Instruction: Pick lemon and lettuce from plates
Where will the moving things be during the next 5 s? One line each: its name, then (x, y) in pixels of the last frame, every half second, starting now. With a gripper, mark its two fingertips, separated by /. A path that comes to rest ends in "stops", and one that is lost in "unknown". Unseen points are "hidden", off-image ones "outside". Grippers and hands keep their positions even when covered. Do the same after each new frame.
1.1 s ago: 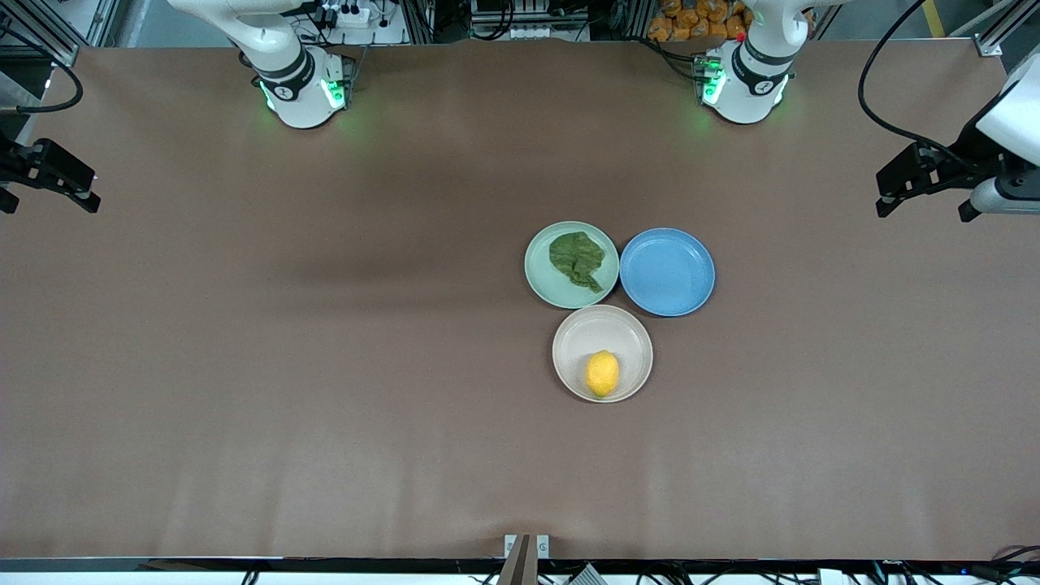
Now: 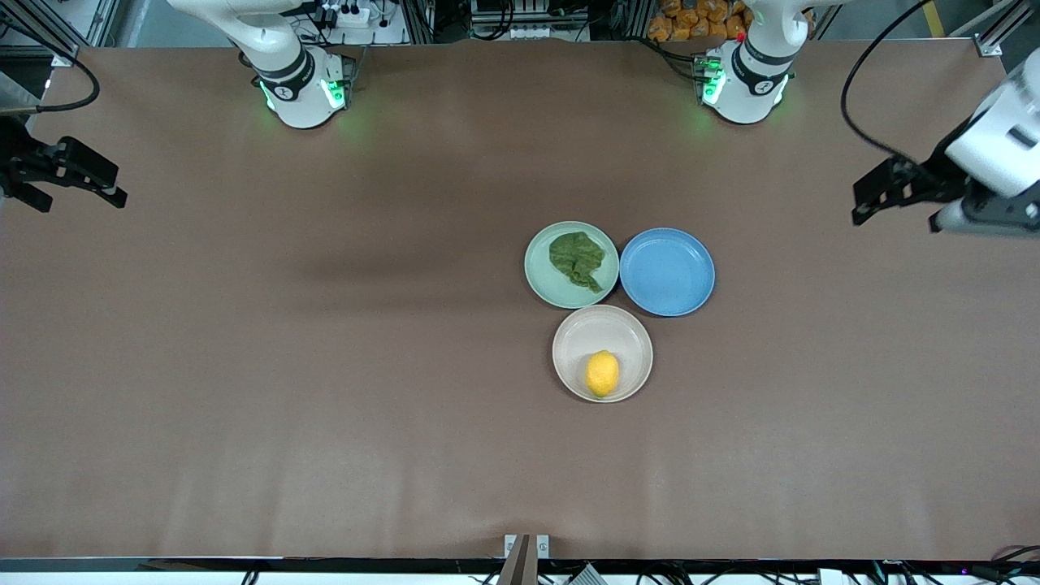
yellow lemon: (603, 374) (603, 374) (603, 374) (603, 374) (603, 374) (603, 374) (603, 374) (608, 385) (635, 390) (712, 370) (742, 357)
green lettuce leaf: (577, 258) (577, 258) (577, 258) (577, 258) (577, 258) (577, 258) (577, 258) (577, 262) (579, 265) (581, 276) (500, 271)
robot's left gripper: (856, 221)/(927, 226) (739, 309)/(798, 311) (637, 339)/(688, 340) (594, 350)/(641, 352) (586, 362)/(631, 364) (582, 367)/(625, 369) (586, 373)/(617, 371) (591, 381)/(621, 379) (615, 382)/(646, 377) (701, 365)/(731, 357) (719, 346)/(748, 342)
robot's right gripper: (52, 205)/(122, 202) (81, 207)/(149, 201) (288, 237)/(349, 235) (466, 241)/(517, 247) (530, 255)/(574, 259) (541, 268)/(575, 270) (553, 270)/(585, 274) (566, 268)/(589, 270) (576, 272)/(578, 272) (580, 283)/(581, 283) (519, 267)/(520, 267)

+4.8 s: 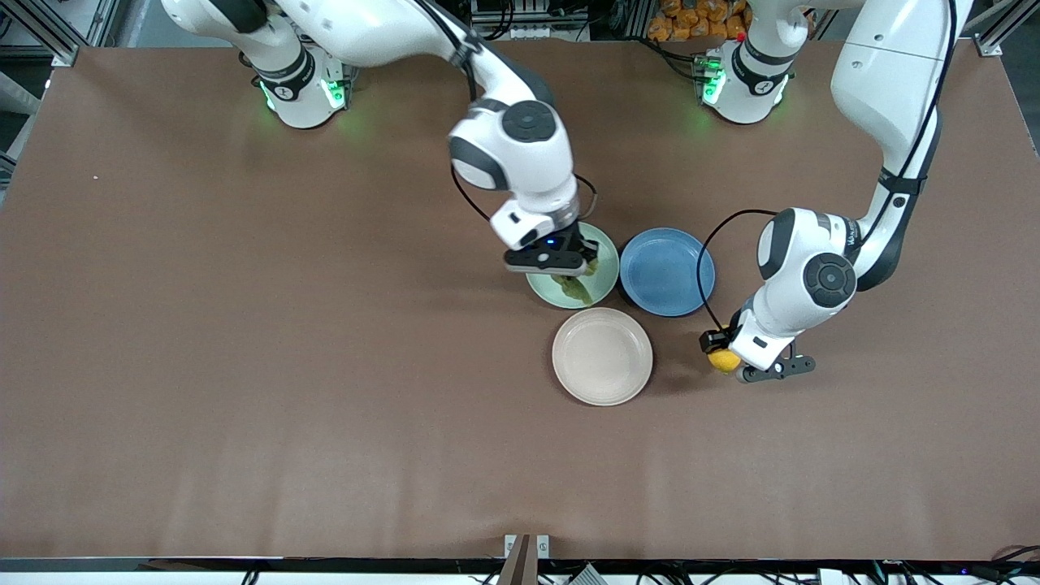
yellow lemon: (726, 357) (759, 358) (778, 370) stops
green lettuce leaf: (572, 275) (416, 267) (242, 291) (247, 302) (251, 313) (255, 322) stops
robot's left gripper: (708, 349)/(737, 344) (745, 350)/(775, 347) (763, 364)/(798, 361) (734, 371)/(777, 366) (743, 312)/(787, 305) (737, 261)/(782, 254) (755, 258)/(808, 250) (791, 233)/(853, 226) (827, 199)/(894, 197) (842, 184)/(913, 187) (846, 184)/(918, 185)
robot's right gripper: (566, 278)/(567, 278) (402, 271)/(403, 271) (229, 296)/(231, 297) (224, 323)/(231, 323) (175, 332)/(216, 335) (113, 308)/(167, 310) (38, 260)/(99, 264) (13, 247)/(79, 251) outside/(67, 237) (23, 244)/(90, 245) (16, 256)/(82, 259)

